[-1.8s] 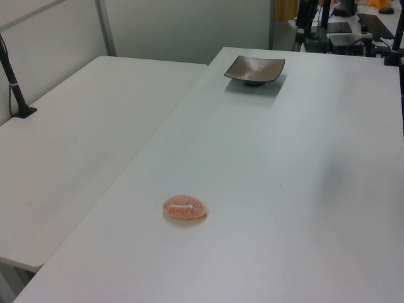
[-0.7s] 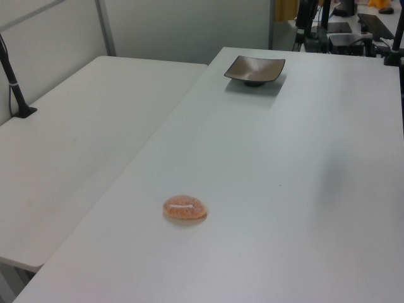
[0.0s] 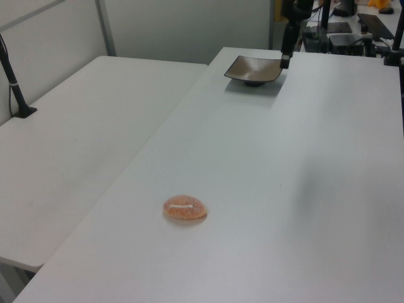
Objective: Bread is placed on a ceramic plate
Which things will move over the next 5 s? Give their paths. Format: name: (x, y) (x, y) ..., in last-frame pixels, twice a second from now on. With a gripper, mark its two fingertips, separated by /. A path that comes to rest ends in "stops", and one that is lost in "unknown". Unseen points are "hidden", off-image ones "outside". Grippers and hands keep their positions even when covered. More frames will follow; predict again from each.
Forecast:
oval bread roll: (185, 208) (185, 208) (185, 208) (185, 208) (185, 208) (185, 208) (185, 208) (185, 208) (185, 208) (186, 200) (195, 164)
gripper: (287, 58)/(283, 69) (260, 70)/(257, 82) (228, 88)/(223, 100) (198, 120)/(189, 132) (182, 155)/(173, 172) (177, 184)/(169, 202) (176, 191)/(169, 212) (177, 194)/(171, 215) (176, 198)/(172, 213) (176, 200)/(174, 206) (181, 161)/(179, 166)

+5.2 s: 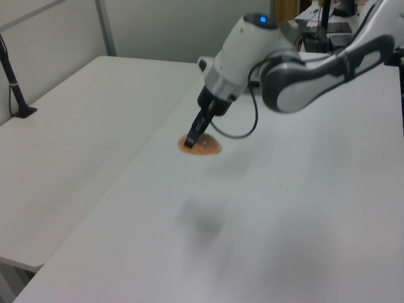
oval bread roll: (199, 145) (227, 96) (257, 69) (277, 48) (282, 40) (264, 46) (255, 59) (255, 71) stops
gripper: (190, 141)/(188, 145) (216, 93)/(212, 96) (248, 68)/(247, 70) (267, 49)/(267, 50) (274, 40)/(274, 42) (257, 43)/(256, 45) (250, 58)/(248, 60) (250, 69)/(248, 72) (254, 58)/(248, 69) (252, 28)/(243, 38) (270, 7)/(264, 12)

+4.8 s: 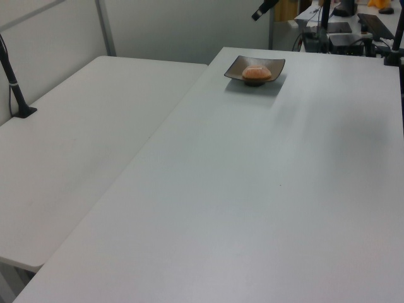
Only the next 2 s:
gripper: (261, 12)/(254, 19) (288, 5)/(281, 5) (329, 13)/(318, 17) (324, 35)/(311, 45) (305, 39)/(297, 49)

